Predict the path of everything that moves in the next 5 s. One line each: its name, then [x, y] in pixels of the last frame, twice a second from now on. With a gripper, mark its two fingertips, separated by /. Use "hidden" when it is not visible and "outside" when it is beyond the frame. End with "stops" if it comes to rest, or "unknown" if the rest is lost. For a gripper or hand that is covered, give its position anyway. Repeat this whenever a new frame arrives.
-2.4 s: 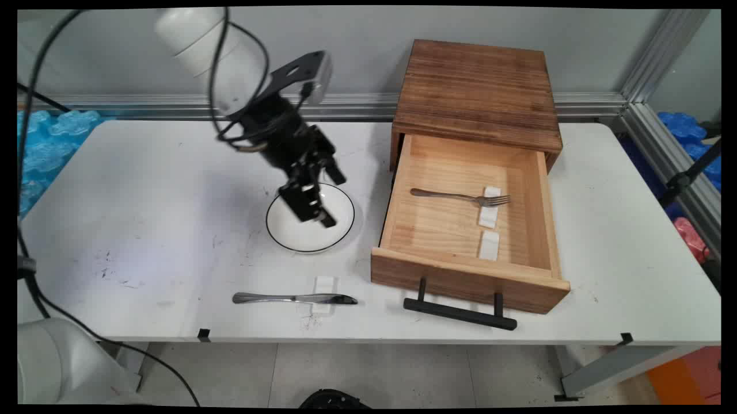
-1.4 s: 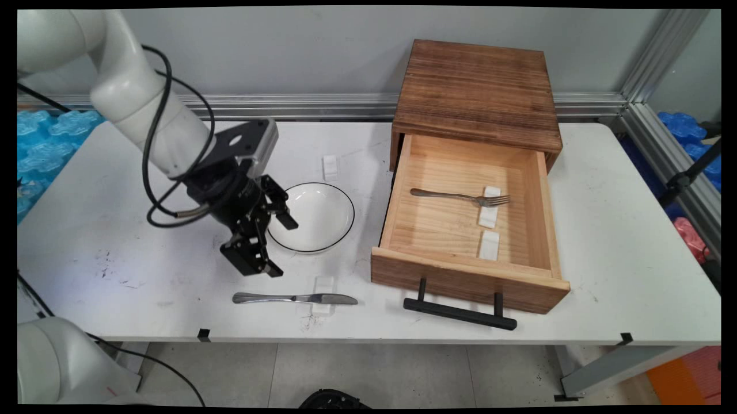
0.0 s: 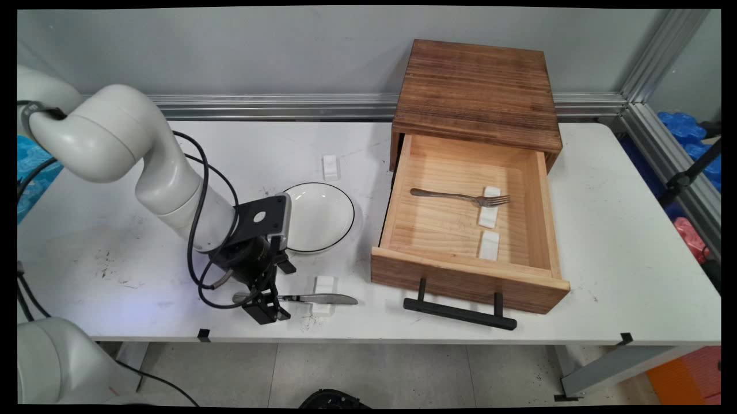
silver table knife: [295, 299] [295, 299] [295, 299] [295, 299] [295, 299] [295, 299] [295, 299] [294, 297] [293, 292] [315, 269] [364, 227]
black robot gripper: [287, 317]/[293, 271] [287, 316]/[293, 269] [288, 315]/[293, 268] [288, 315]/[293, 268] [287, 316]/[293, 271] [287, 313]/[292, 279] [288, 308]/[291, 289] [288, 303]/[289, 293] [285, 297]/[287, 287] [304, 274]/[306, 265] [349, 232]/[351, 223]

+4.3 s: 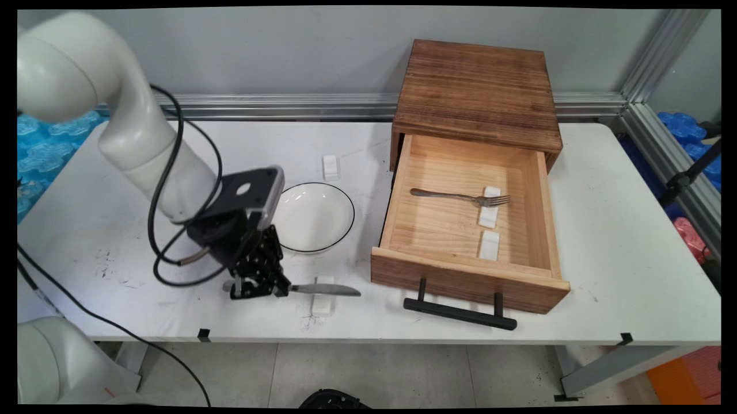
silver table knife: [293, 289] [341, 247] [390, 205] [436, 180] [470, 183] [478, 198] [480, 210] [481, 222] [479, 229] [477, 233] [473, 238]
black robot gripper: [283, 293]/[286, 284] [328, 252]/[330, 243] [373, 210]/[375, 201] [421, 187]/[423, 177] [455, 189]/[457, 180] [464, 204]/[466, 195] [466, 215]/[467, 207] [468, 227]/[469, 219] [468, 234]/[469, 226] [464, 238]/[465, 230] [460, 242]/[461, 233]

